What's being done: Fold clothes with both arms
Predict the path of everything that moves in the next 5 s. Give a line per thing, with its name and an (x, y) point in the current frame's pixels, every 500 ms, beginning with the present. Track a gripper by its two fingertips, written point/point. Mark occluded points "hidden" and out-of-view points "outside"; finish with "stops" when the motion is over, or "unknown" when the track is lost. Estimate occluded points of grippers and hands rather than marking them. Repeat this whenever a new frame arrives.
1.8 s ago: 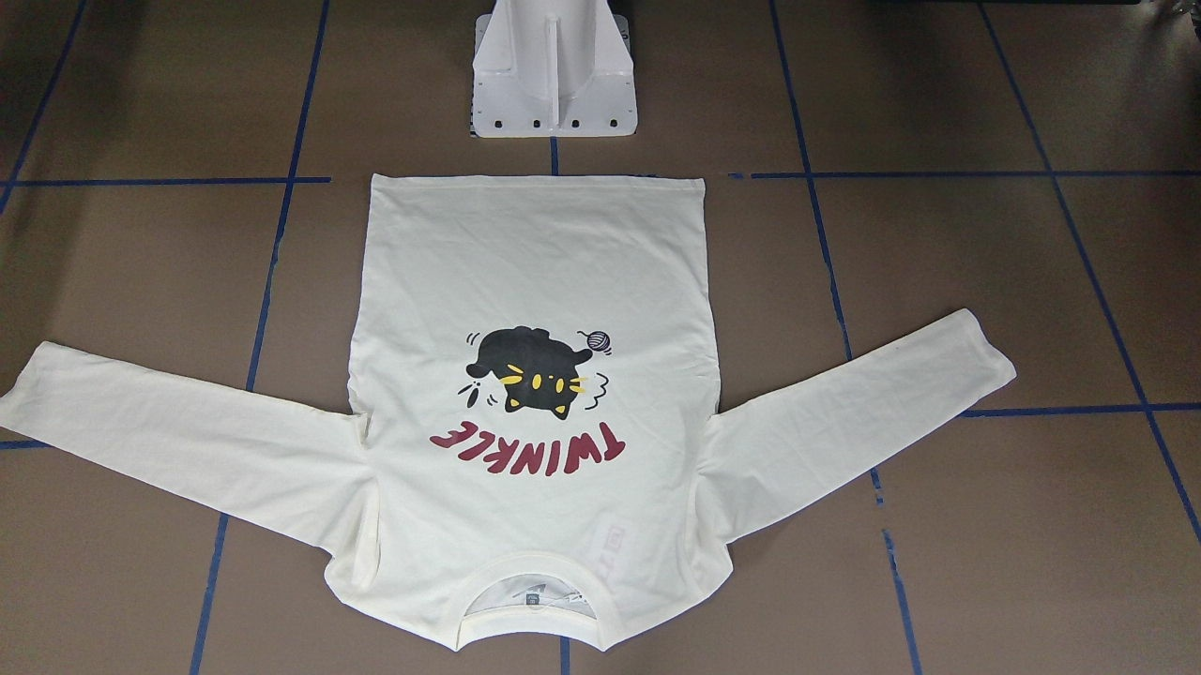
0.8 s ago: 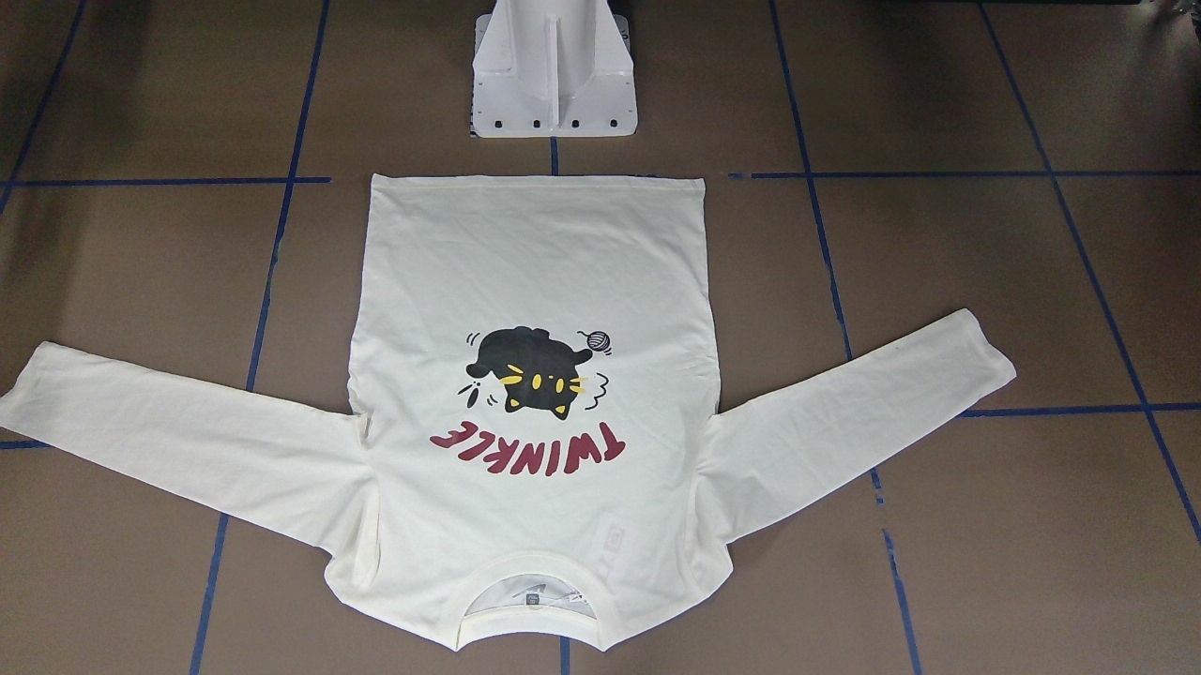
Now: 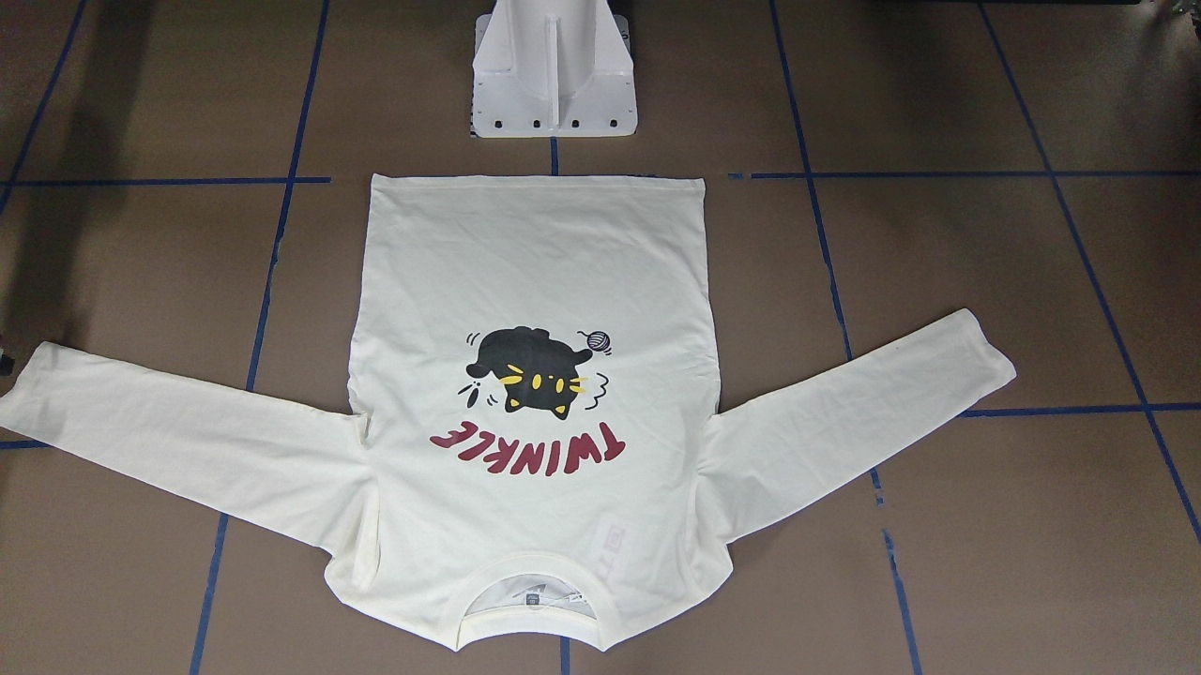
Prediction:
white long-sleeved shirt: (525, 412) (525, 412) (525, 412) (525, 412) (529, 412) (533, 412) (541, 412) (560, 412) (576, 412) (581, 412) (585, 412)
robot's right gripper: (10, 370)/outside (40, 376)/outside (57, 378)/outside (56, 378)/outside (47, 383)/(26, 386) (47, 392)/(45, 393) (129, 426)/(127, 426) (268, 429)/(266, 430) (445, 338)/(444, 339) (561, 292)/(560, 293) (621, 283)/(619, 284)

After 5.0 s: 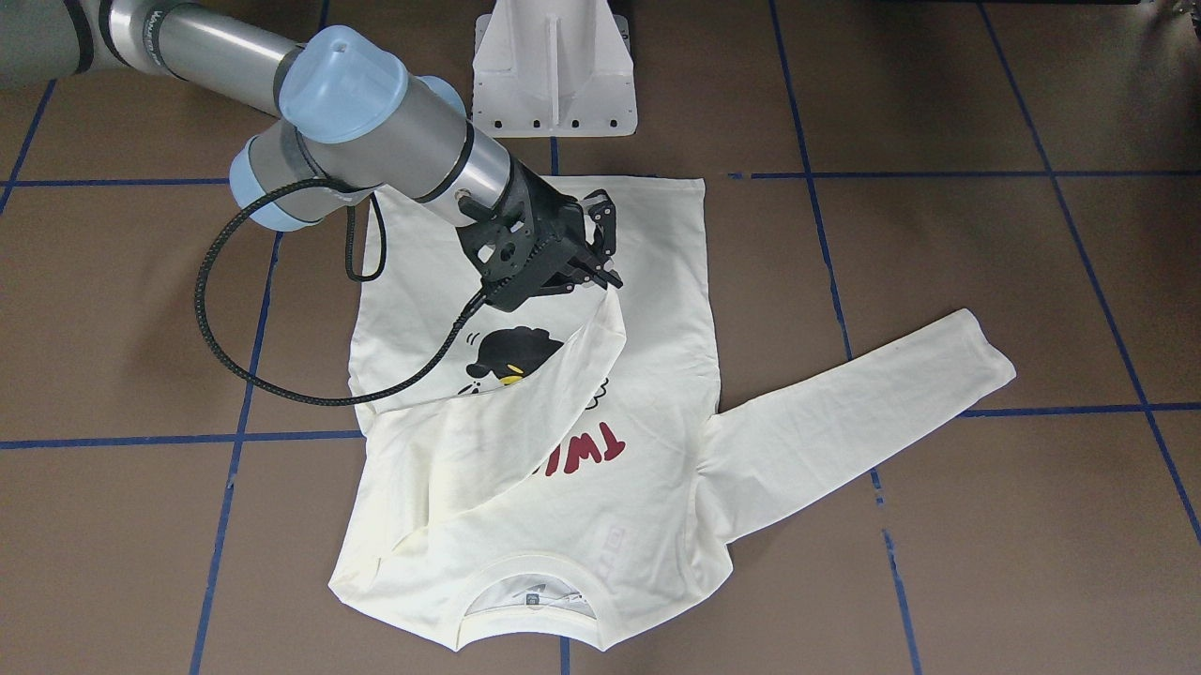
robot's left gripper: outside outside outside outside outside (1166, 349)/(1100, 342) (1074, 350)/(1019, 354) (1025, 351)/(971, 360) (1025, 351)/(971, 361) (1022, 352)/(973, 362) (1012, 356)/(974, 363)
robot's right gripper: (619, 283)/(618, 284) (642, 271)/(641, 272) (660, 265)/(659, 266) (705, 249)/(682, 268) (707, 257)/(651, 296) (610, 326)/(539, 346) (398, 385)/(318, 397) (246, 400)/(162, 413) (227, 400)/(144, 413) stops

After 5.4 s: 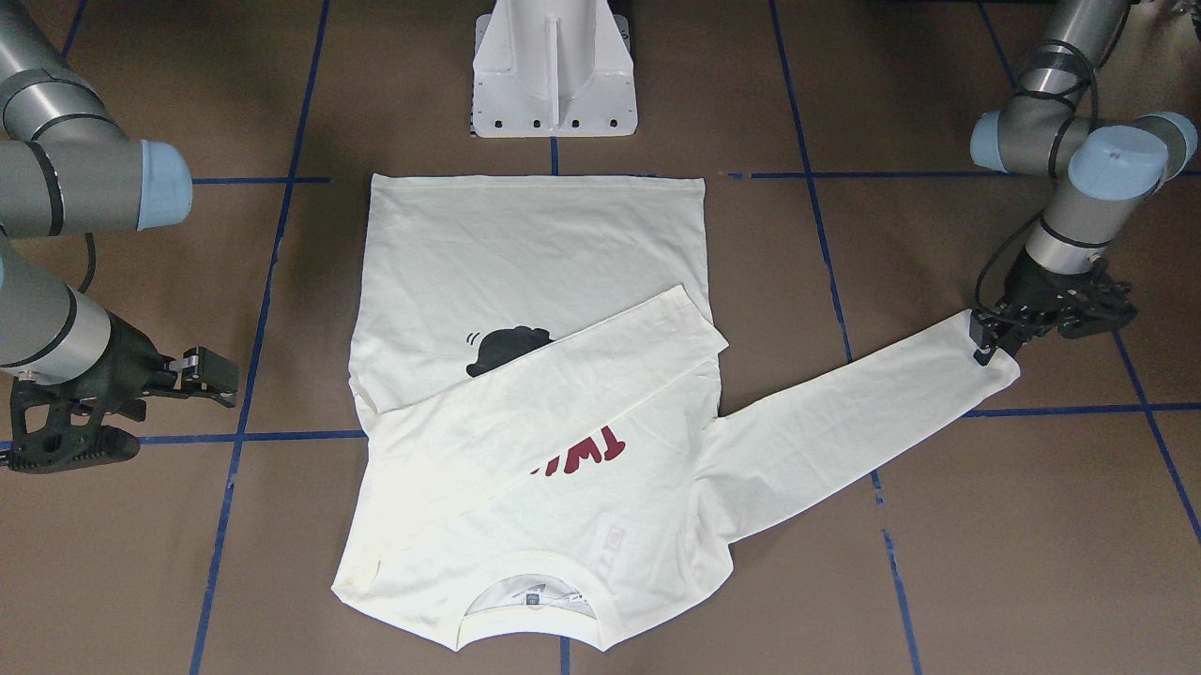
white long-sleeved shirt: (585, 412) (584, 412) (579, 413) (567, 414) (553, 413) (540, 411) stops
robot's left gripper: (1006, 358)/(975, 364) (984, 362)/(983, 363) (942, 371)/(941, 371) (846, 379)/(844, 379) (651, 324)/(650, 324) (464, 265)/(462, 265) (421, 280)/(420, 280) (381, 302)/(351, 307) (407, 290)/(340, 296) (502, 299)/(435, 304) (668, 262)/(601, 262)
robot's right gripper: (231, 399)/(149, 413) (231, 399)/(148, 412) (215, 391)/(133, 403) (155, 371)/(73, 380) (115, 360)/(36, 369) (111, 359)/(32, 366) (112, 359)/(33, 366) (117, 360)/(39, 367) (127, 356)/(48, 364) (219, 309)/(146, 313) (305, 248)/(239, 250)

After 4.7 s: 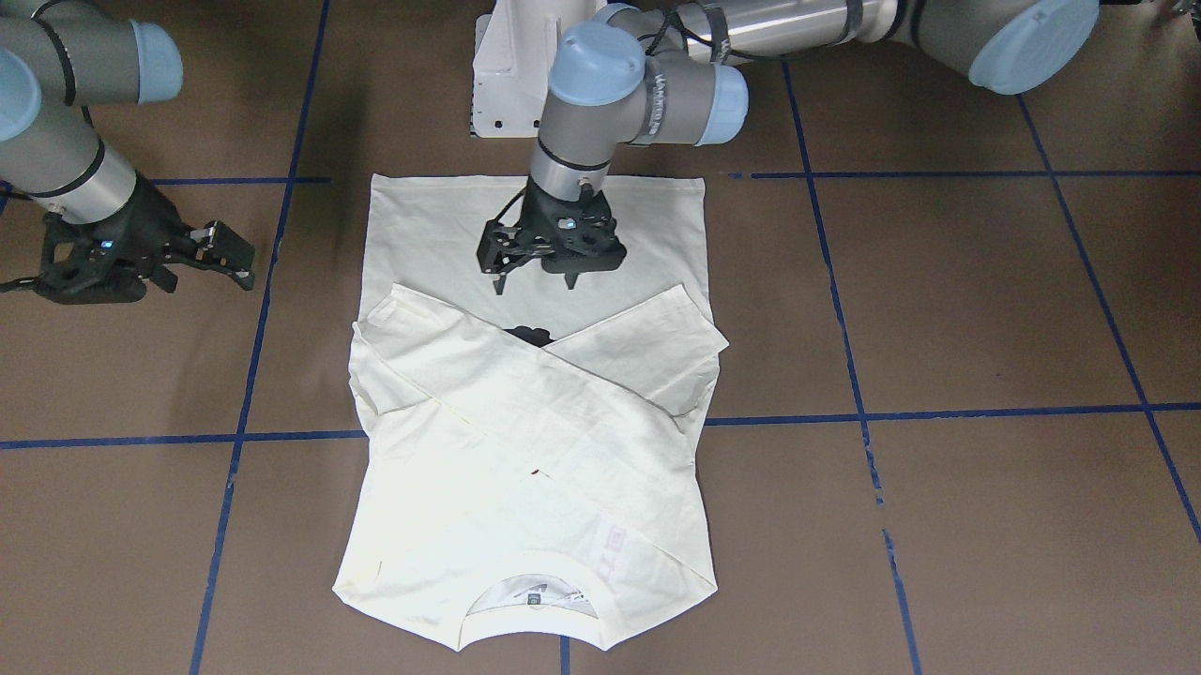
robot's left gripper: (562, 288)/(496, 292) (719, 244)/(651, 241) (753, 214)/(684, 209) (752, 211)/(682, 205) (754, 212)/(685, 206) (756, 214)/(687, 209) (752, 219)/(688, 221) (716, 179)/(667, 189) (716, 169)/(670, 182) (718, 179)/(672, 192) (713, 190)/(668, 200)
robot's right gripper: (251, 284)/(179, 287) (337, 226)/(275, 228) (390, 193)/(333, 193) (411, 187)/(357, 188) (403, 190)/(370, 191) (389, 189)/(387, 189) stops

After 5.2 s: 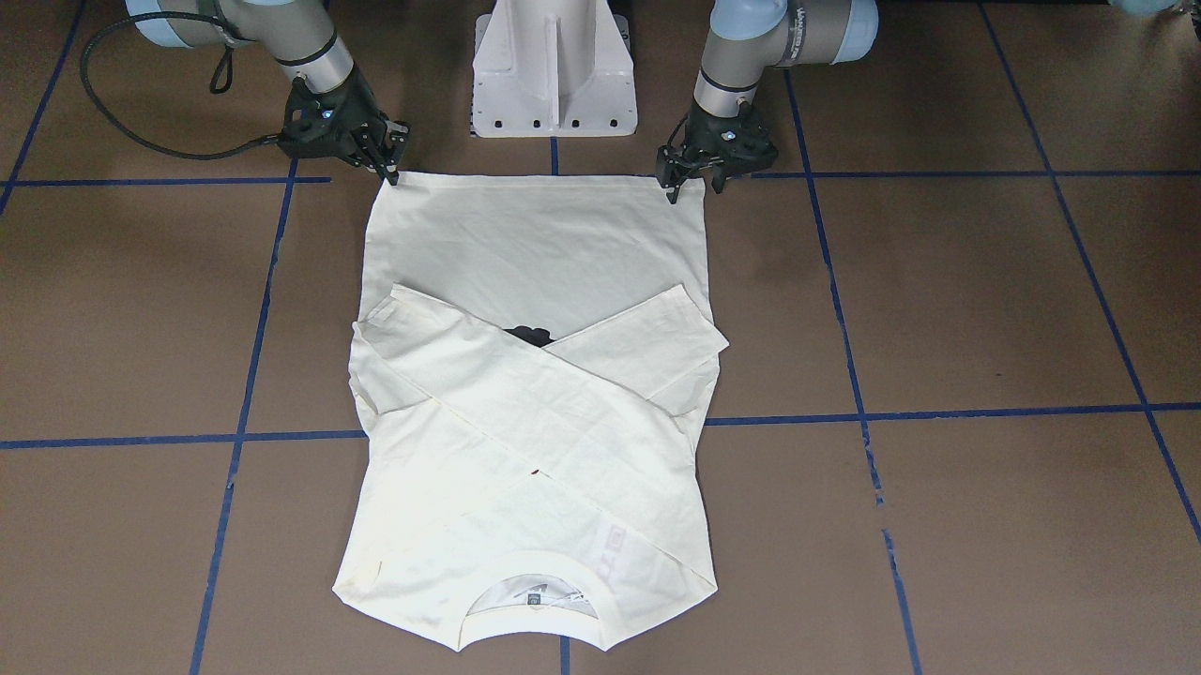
white long-sleeved shirt: (533, 411) (533, 411) (533, 410) (533, 409) (533, 407) (533, 373) (534, 308) (535, 273) (536, 297) (538, 322) (541, 349)
robot's left gripper: (713, 192)/(670, 202) (711, 193)/(675, 202) (705, 196)/(682, 202) (695, 196)/(692, 197) (693, 187)/(692, 187) (684, 154)/(683, 154) (666, 62)/(664, 62) (665, 40)/(664, 40) (681, 77)/(680, 76) (712, 121)/(711, 121) (735, 197)/(734, 197)
robot's right gripper: (395, 182)/(394, 182) (396, 182)/(394, 182) (395, 181)/(393, 181) (394, 181)/(392, 181) (392, 179)/(391, 179) (376, 143)/(374, 143) (369, 68)/(367, 68) (372, 75)/(370, 75) (352, 142)/(350, 142) (341, 210)/(339, 211) (344, 312)/(342, 312)

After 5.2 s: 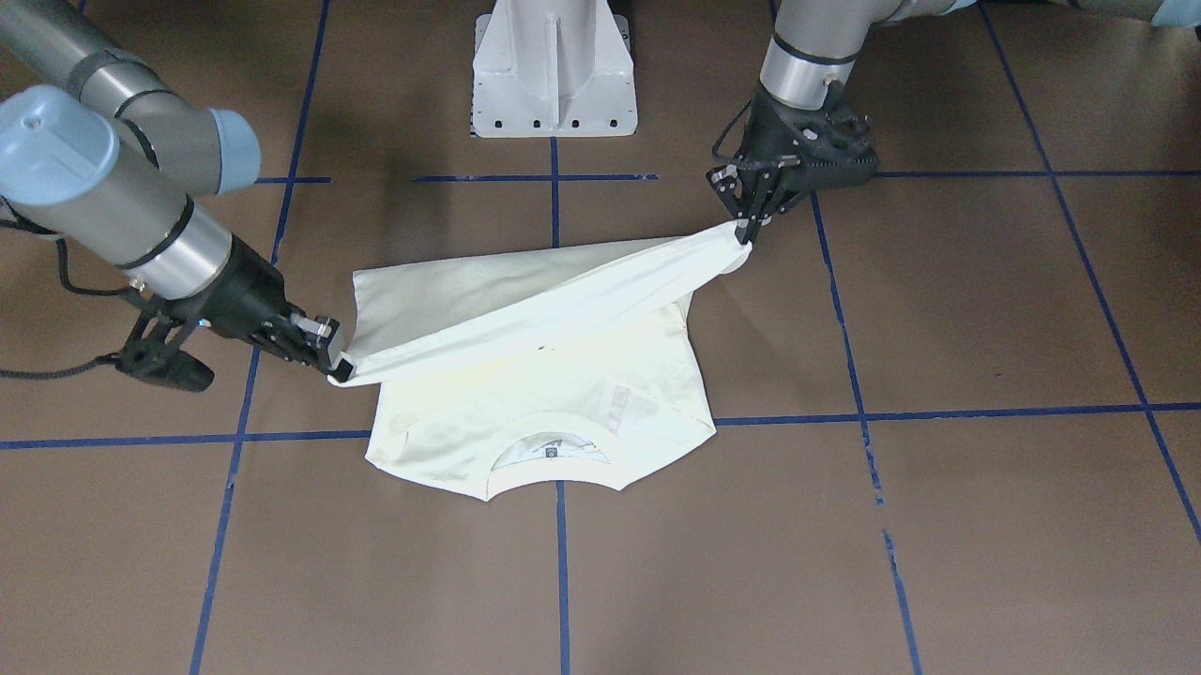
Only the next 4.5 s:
robot's left gripper: (742, 246)/(741, 246) (746, 328)/(745, 328) (754, 383)/(753, 384) (752, 402)/(751, 402) (752, 408)/(751, 408) (746, 408)/(745, 408) (751, 406)/(734, 410) (770, 385)/(706, 398) (764, 367)/(699, 381) (761, 364)/(696, 377)
robot's right gripper: (348, 379)/(346, 378) (350, 453)/(348, 453) (364, 451)/(362, 450) (361, 454)/(359, 453) (357, 465)/(356, 464) (363, 464)/(362, 464) (366, 462)/(362, 461) (387, 426)/(339, 417) (372, 342)/(317, 337) (373, 311)/(318, 307)

